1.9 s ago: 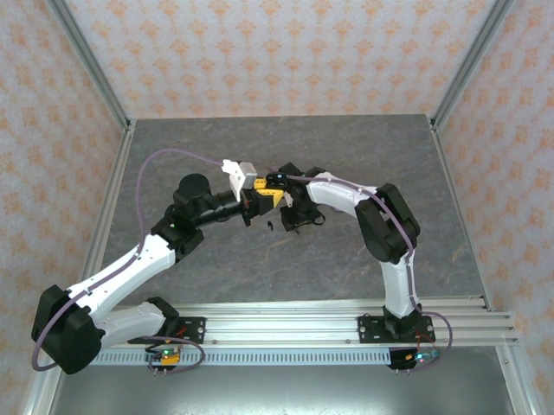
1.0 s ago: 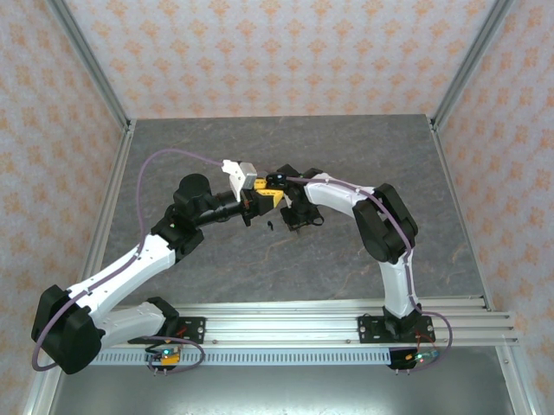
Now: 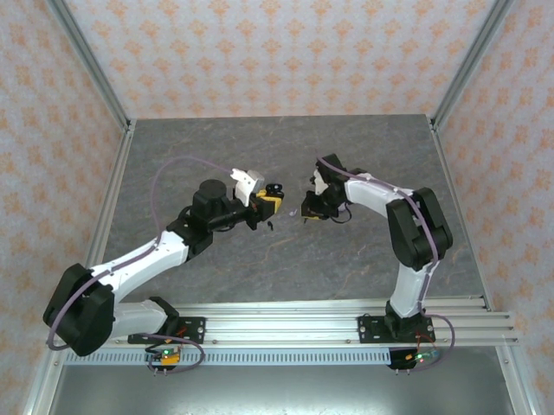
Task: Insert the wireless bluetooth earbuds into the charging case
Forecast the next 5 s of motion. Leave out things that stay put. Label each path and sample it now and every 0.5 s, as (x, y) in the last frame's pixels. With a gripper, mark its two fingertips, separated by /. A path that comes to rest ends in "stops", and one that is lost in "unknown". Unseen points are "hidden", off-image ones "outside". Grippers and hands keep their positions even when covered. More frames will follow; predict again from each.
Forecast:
black charging case: (274, 191) (276, 194) (279, 197) (282, 200) stops
black earbud: (306, 220) (303, 204) (298, 195) (292, 192) (291, 193) stops
robot's left gripper: (275, 196)/(279, 200) (277, 199)/(281, 201) (281, 202)/(284, 205) (284, 205)/(287, 207) stops
robot's right gripper: (304, 215)/(309, 216) (303, 197)/(307, 199) (301, 188)/(305, 190) (291, 186)/(295, 187) (290, 187)/(294, 188) stops

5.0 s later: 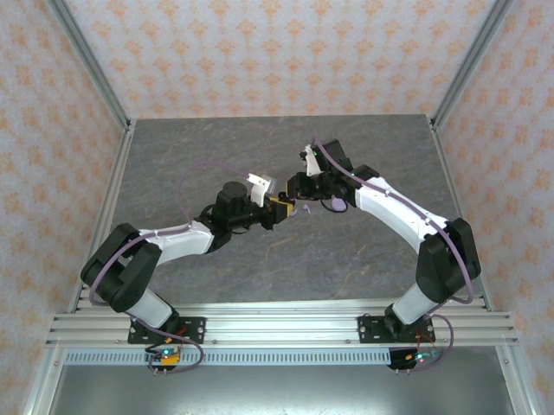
black charging case: (287, 199) (287, 198) (277, 197) (265, 195) (254, 196) (248, 196) (248, 196) (248, 196) (247, 196) (252, 197) (253, 198)
black earbud: (270, 226) (270, 226) (270, 226) (270, 226) (270, 226) (270, 226) (270, 226) (270, 226) (270, 226) (300, 233) (305, 234)
robot's left gripper: (287, 204)/(290, 206) (287, 202)/(291, 204) (284, 199)/(287, 201) (269, 198)/(273, 202) (254, 202)/(258, 206) (251, 202)/(255, 206) (251, 202)/(255, 206) (250, 202)/(254, 206) (250, 202)/(254, 206) (254, 203)/(258, 207) (255, 204)/(259, 207)
robot's right gripper: (288, 191)/(293, 191) (286, 195)/(293, 195) (293, 186)/(308, 187) (295, 198)/(308, 199) (275, 217)/(285, 217) (264, 220)/(272, 220) (265, 223)/(273, 222) (266, 224)/(274, 224) (269, 224)/(273, 223) (297, 232)/(301, 231) (298, 234)/(308, 230)

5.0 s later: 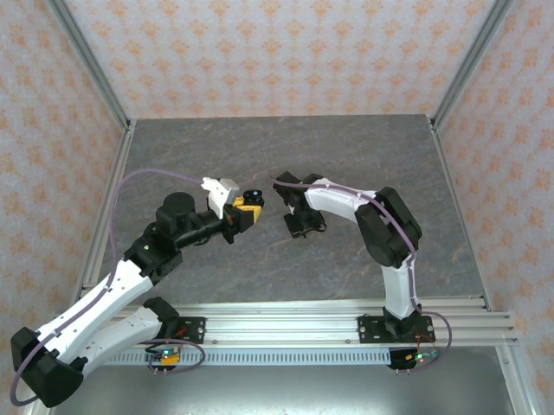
black charging case: (253, 198) (253, 198) (256, 200) (261, 204) (265, 205) (270, 206) (278, 207) (281, 206) stops
black earbud: (305, 234) (305, 234) (304, 235) (303, 235) (302, 218) (296, 205) (282, 197) (279, 197) (279, 200) hidden hidden
robot's left gripper: (255, 204)/(259, 207) (255, 204)/(259, 207) (255, 204)/(259, 207) (262, 210)/(265, 213) (267, 212)/(271, 214) (269, 212)/(272, 215) (279, 212)/(282, 215) (283, 211)/(286, 214) (283, 209)/(286, 212) stops
robot's right gripper: (298, 234)/(308, 230) (298, 233)/(307, 231) (299, 233)/(304, 232) (300, 232)/(304, 231) (303, 215)/(306, 215) (298, 193)/(301, 194) (282, 190)/(285, 190) (278, 191)/(281, 190) (279, 193)/(282, 192) stops

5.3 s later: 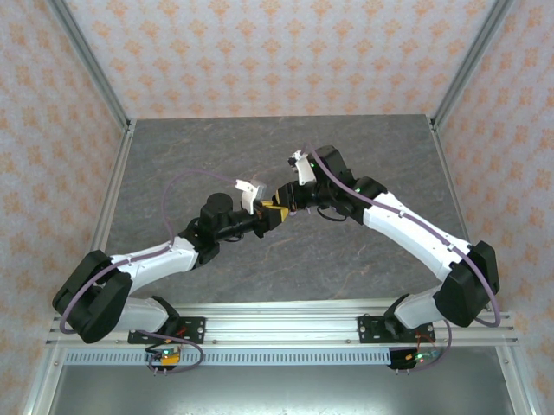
black charging case: (281, 203) (280, 203) (278, 204) (277, 205) (277, 205) (281, 213) (285, 217) (285, 218) (281, 207) (277, 195) (277, 185)
robot's left gripper: (282, 207)/(285, 209) (281, 208)/(285, 210) (280, 208)/(284, 211) (279, 210)/(282, 212) (279, 208)/(282, 212) (281, 217)/(284, 222) (284, 221)/(287, 226) (284, 222)/(287, 227) (283, 219)/(286, 224) (281, 211)/(285, 215) (273, 187)/(278, 187)
robot's right gripper: (279, 196)/(282, 195) (277, 198)/(281, 197) (276, 199)/(279, 198) (273, 202)/(280, 200) (275, 201)/(285, 197) (284, 192)/(294, 190) (285, 193)/(289, 193) (281, 204)/(284, 203) (281, 205)/(284, 204) (286, 199)/(294, 198) (323, 197)/(331, 199)

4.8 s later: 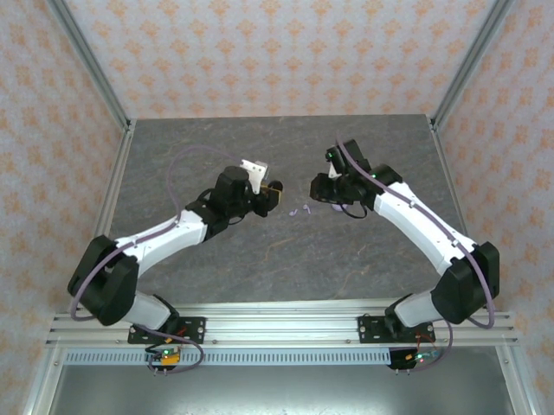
black charging case: (274, 188) (281, 181) (289, 173) stops
robot's left gripper: (274, 192)/(278, 193) (277, 182)/(282, 182) (287, 176)/(291, 176) (289, 175)/(294, 175) (284, 176)/(299, 174) (259, 171)/(278, 171) (233, 185)/(254, 184) (220, 197)/(242, 197) (217, 200)/(240, 199) (215, 202)/(237, 201) (213, 203)/(235, 202)
robot's right gripper: (314, 192)/(322, 193) (330, 202)/(338, 204) (329, 206)/(338, 208) (327, 206)/(336, 208) (327, 206)/(338, 208) (331, 207)/(347, 210) (331, 201)/(352, 201) (330, 200)/(350, 197) (330, 201)/(348, 196) (331, 204)/(347, 200) (333, 206)/(346, 203)

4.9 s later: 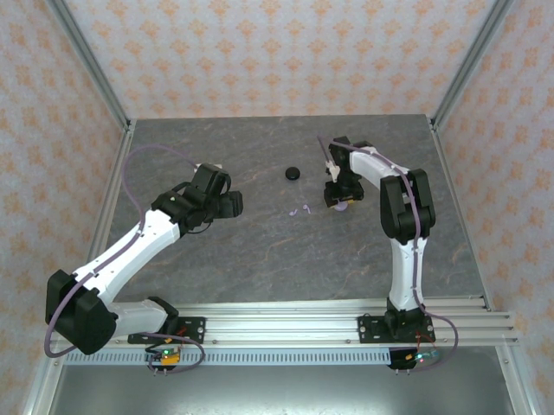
purple charging case: (340, 204) (343, 215) (323, 224) (308, 229) (304, 229) stops
robot's left gripper: (213, 203)/(236, 201) (212, 206)/(234, 204) (215, 207)/(237, 205) (216, 208)/(238, 206) (218, 212)/(240, 209) (246, 223)/(263, 221) (273, 237)/(281, 237) (283, 238)/(289, 237) (287, 235)/(293, 235) (286, 235)/(293, 234) (283, 232)/(293, 231)
robot's right gripper: (333, 206)/(346, 203) (336, 214)/(350, 214) (317, 222)/(331, 225) (302, 228)/(315, 232) (295, 226)/(314, 231) (302, 207)/(320, 212) (314, 219)/(320, 219) (313, 223)/(317, 223) (312, 226)/(316, 227) (313, 231)/(317, 232) (313, 233)/(318, 233)

